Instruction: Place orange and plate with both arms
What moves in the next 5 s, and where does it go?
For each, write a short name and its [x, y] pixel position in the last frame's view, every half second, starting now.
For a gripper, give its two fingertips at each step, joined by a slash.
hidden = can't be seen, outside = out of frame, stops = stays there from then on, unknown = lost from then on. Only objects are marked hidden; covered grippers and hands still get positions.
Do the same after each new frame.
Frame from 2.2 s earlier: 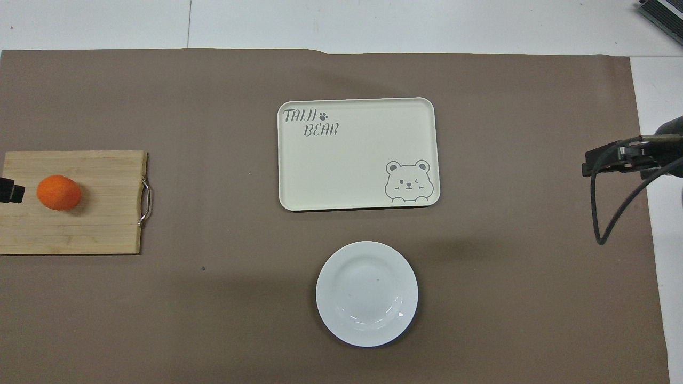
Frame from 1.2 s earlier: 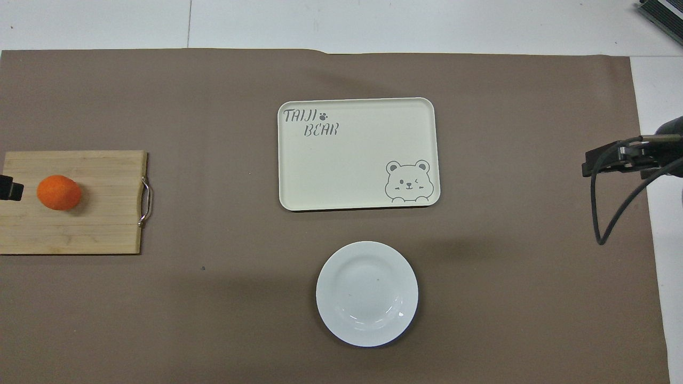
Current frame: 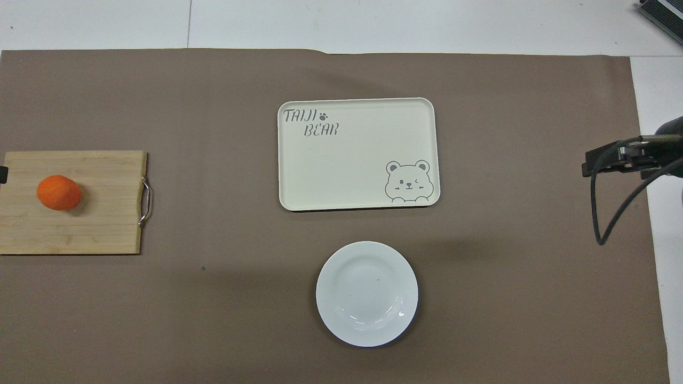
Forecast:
orange: [59, 193] [59, 193] [59, 193] [59, 193] [59, 193] [60, 193] [61, 193] [58, 190] [67, 183] [114, 181] [218, 199]
robot's left gripper: outside [5, 157]/outside [18, 153]/outside [33, 170]/outside [57, 180]/[16, 179] [74, 183]/[35, 183] [79, 187]/[44, 189] [76, 187]/[45, 189] [72, 175]/[38, 175] [129, 175]/[93, 174] [240, 192]/[204, 193]

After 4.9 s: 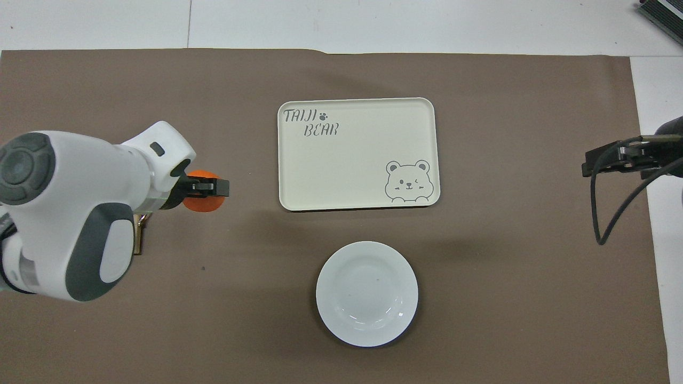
orange: [202, 191] [285, 231] hidden hidden hidden [376, 302] [376, 302] [376, 302] [376, 302] [374, 302] [365, 306]
robot's left gripper: [223, 187]/[187, 187] [312, 231]/[275, 230] [385, 278]/[351, 277] [394, 293]/[360, 292] [398, 283]/[357, 283] [354, 231]/[310, 231] [248, 171]/[198, 166] [145, 167]/[90, 155] [82, 195]/[22, 178] [61, 202]/outside [38, 200]/outside
robot's right gripper: [642, 173]/[587, 170] [642, 173]/[587, 170] [642, 173]/[587, 170] [648, 173]/[593, 170] [612, 184]/[562, 181] [519, 211]/[479, 214] [470, 233]/[437, 233] [449, 246]/[418, 243] [424, 269]/[401, 268] [416, 279]/[401, 280] [400, 292]/[396, 293]

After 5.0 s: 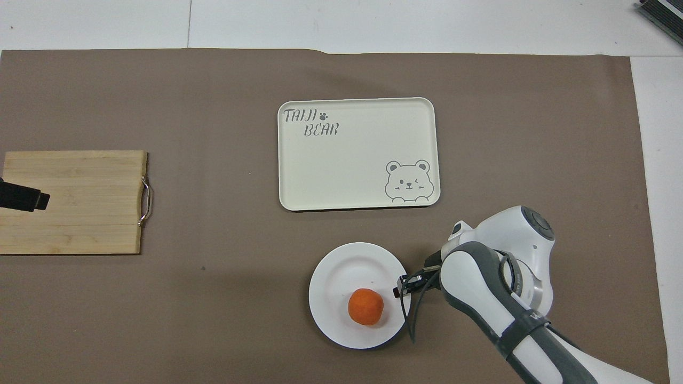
orange: [365, 306] [359, 306] [335, 284] [346, 275] [345, 218] [344, 140] [342, 139] [345, 133] stops
white round plate: [360, 295] [366, 293] [357, 285] [364, 261] [365, 208] [363, 157] [357, 156] stops
robot's right gripper: [400, 292]/[396, 293] [407, 291]/[404, 291] [397, 282]/[395, 283] [405, 263]/[404, 263] [404, 215]/[403, 215] [401, 170]/[400, 169] [392, 166]/[391, 165] [409, 147]/[398, 137] [445, 138]/[425, 119] [517, 134]/[483, 125] [588, 142]/[541, 143]

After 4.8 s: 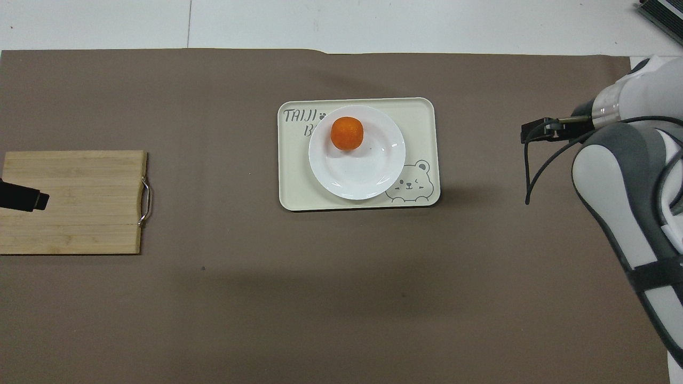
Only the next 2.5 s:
robot's right gripper: [568, 137]/[524, 137] [632, 158]/[579, 157] [666, 176]/[608, 175] [665, 178]/[607, 177] [664, 181]/[606, 180] [661, 182]/[602, 182]

